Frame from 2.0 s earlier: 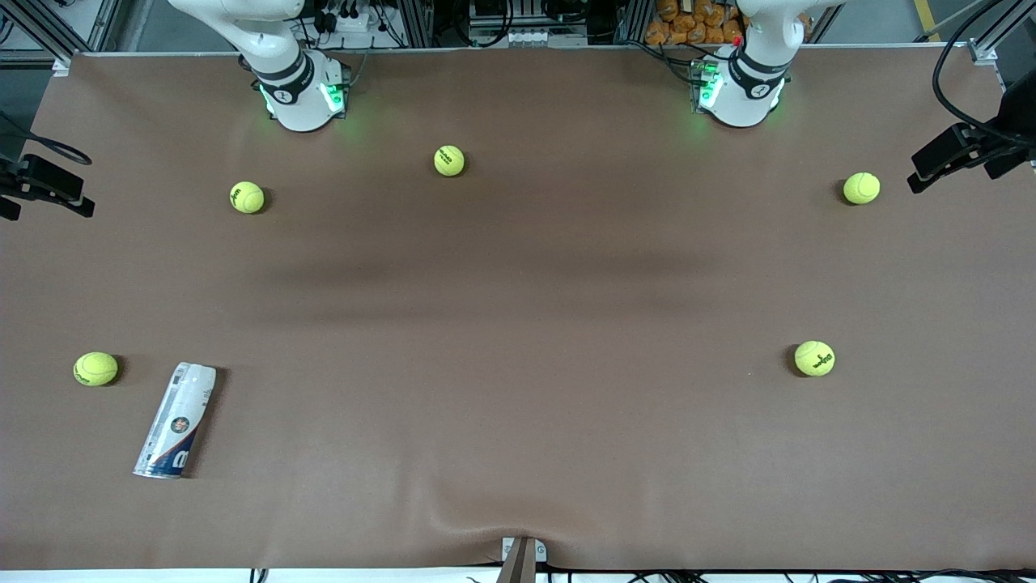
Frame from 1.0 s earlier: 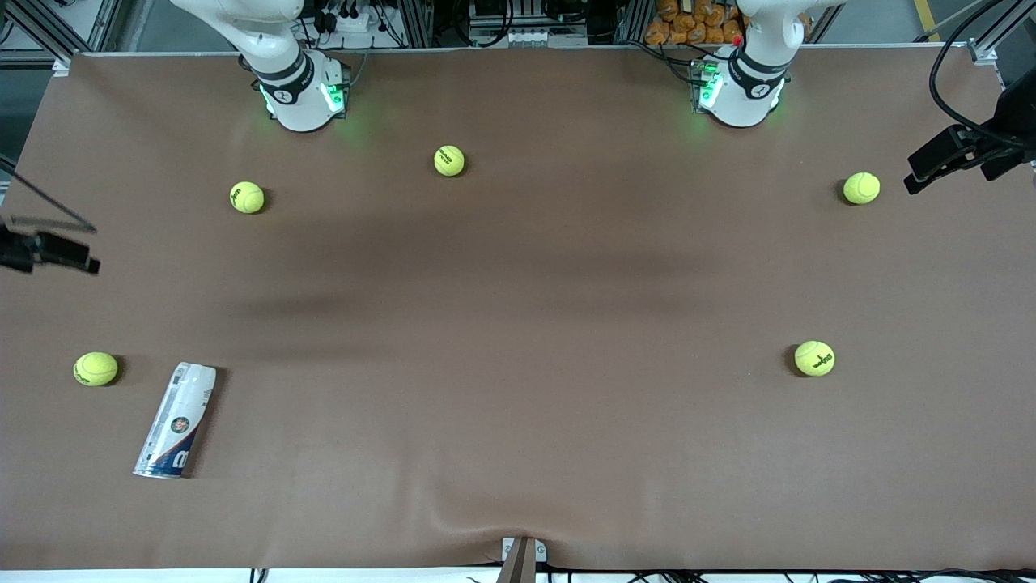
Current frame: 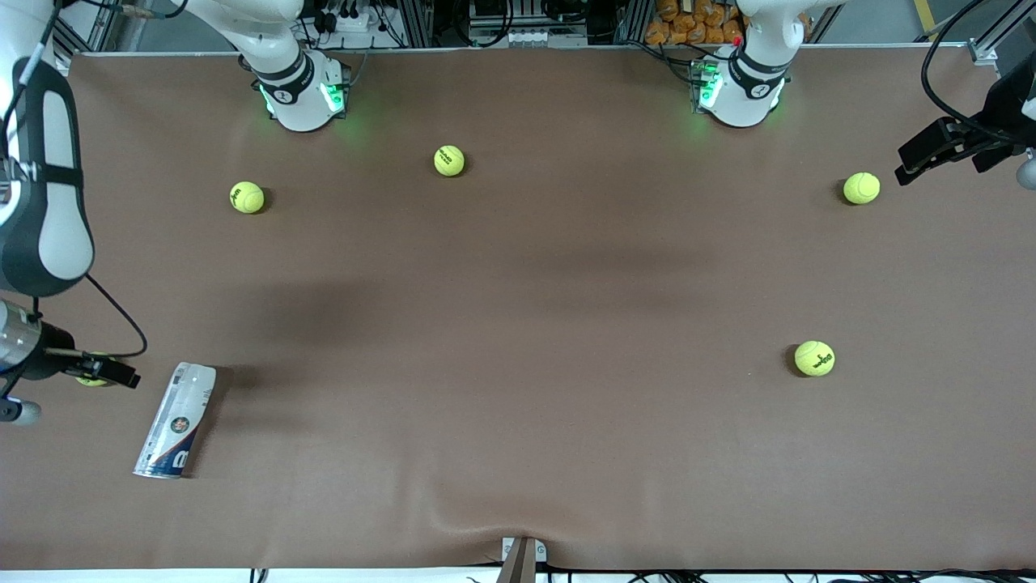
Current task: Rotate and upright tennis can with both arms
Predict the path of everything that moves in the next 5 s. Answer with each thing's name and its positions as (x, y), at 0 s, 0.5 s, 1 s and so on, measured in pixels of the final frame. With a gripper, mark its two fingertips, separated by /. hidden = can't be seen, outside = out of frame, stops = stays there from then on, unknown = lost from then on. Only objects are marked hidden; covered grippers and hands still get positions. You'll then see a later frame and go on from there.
clear tennis can with white and blue label: (175, 419) (175, 419) (175, 419) (174, 419) (174, 419) (172, 420) (169, 422) (208, 416) (315, 399) (421, 383) (513, 345)
robot's left gripper: (900, 181)/(971, 168) (896, 183)/(967, 170) (897, 186)/(967, 173) (897, 197)/(966, 184) (889, 210)/(956, 198) (863, 226)/(923, 218) (825, 255)/(879, 250) (779, 276)/(826, 274) (755, 287)/(793, 284) (748, 295)/(782, 290) (763, 308)/(790, 308)
robot's right gripper: (82, 371)/(132, 382) (106, 401)/(148, 419) (114, 410)/(152, 429) (125, 409)/(163, 428) (148, 417)/(188, 428) (151, 417)/(192, 424) (159, 419)/(189, 422) (160, 432)/(186, 431) (237, 450)/(265, 435) (378, 427)/(397, 401) (518, 353)/(518, 325)

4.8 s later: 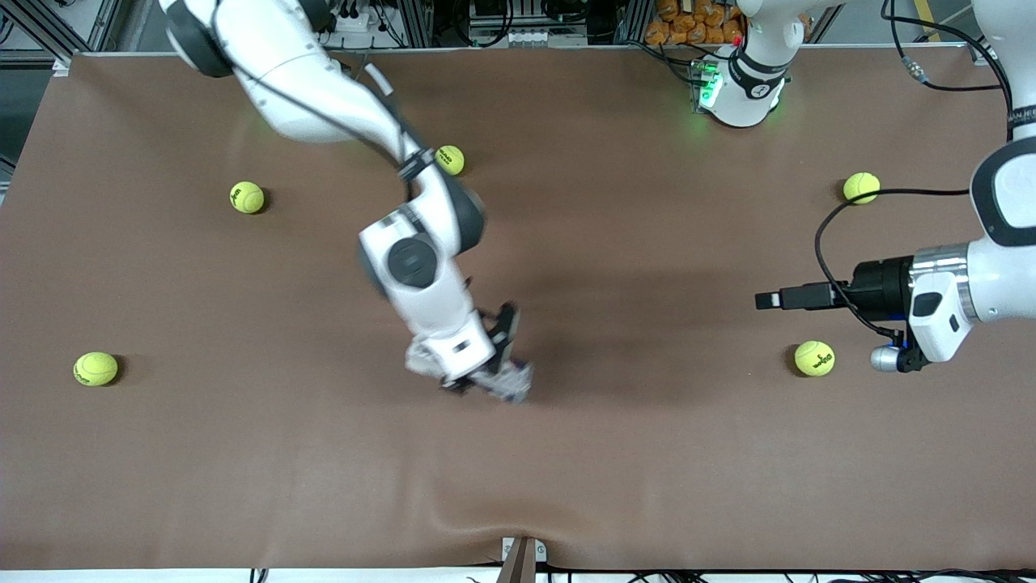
clear tennis can with white and blue label: (486, 372) (554, 304) (567, 303) (562, 316) (562, 320) (562, 321) (562, 321) (562, 321) (566, 324) (574, 331) (582, 338)
robot's left gripper: (756, 303)/(786, 300) (758, 305)/(778, 309) (740, 301)/(746, 306) (708, 287)/(707, 288) (674, 288)/(671, 291) (655, 292)/(650, 299) (627, 301)/(625, 308) (618, 310)/(616, 313) (606, 314)/(606, 316) (601, 328)/(601, 328) (619, 342)/(619, 342)
robot's right gripper: (466, 386)/(475, 358) (568, 310)/(562, 285) (573, 326)/(567, 302) (566, 335)/(560, 309) (566, 339)/(557, 304) (567, 337)/(558, 300) (561, 322)/(563, 281) (509, 356)/(531, 317) (424, 386)/(468, 361) (300, 389)/(356, 377) (165, 328)/(222, 328)

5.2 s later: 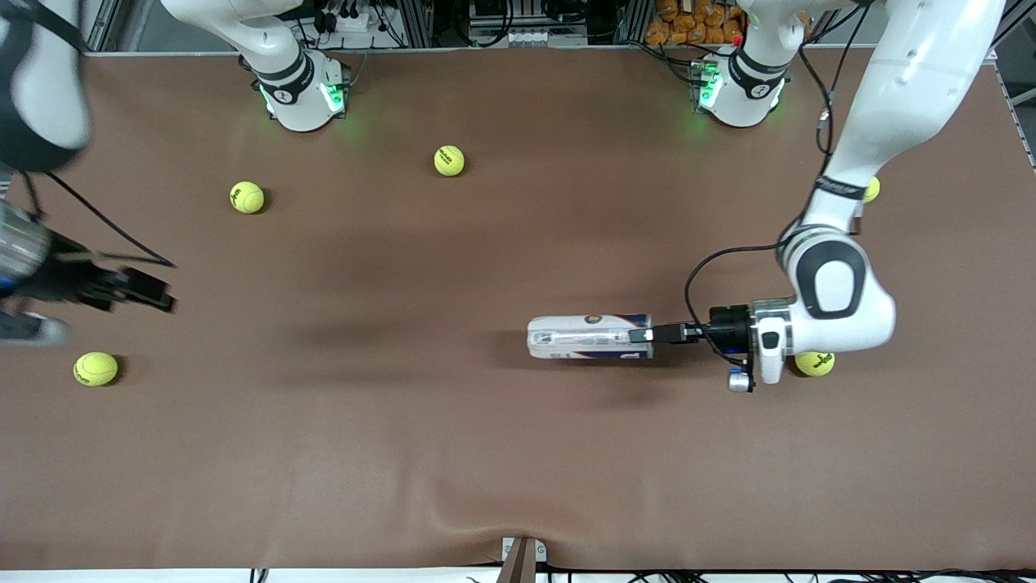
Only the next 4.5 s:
clear tennis can with white and blue label: (591, 337) (623, 330) (603, 312) (562, 290) (538, 278) stops
robot's left gripper: (630, 337)/(630, 337) (647, 332)/(649, 331) (600, 312)/(602, 311) (533, 270)/(536, 269) (524, 270)/(526, 270) (503, 269)/(534, 269) (549, 263)/(607, 258) (711, 266)/(776, 253) (826, 250)/(894, 235) (850, 239)/(918, 223)
robot's right gripper: (114, 305)/(170, 306) (43, 226)/(107, 225) (34, 196)/(102, 197) (33, 193)/(101, 195) stops

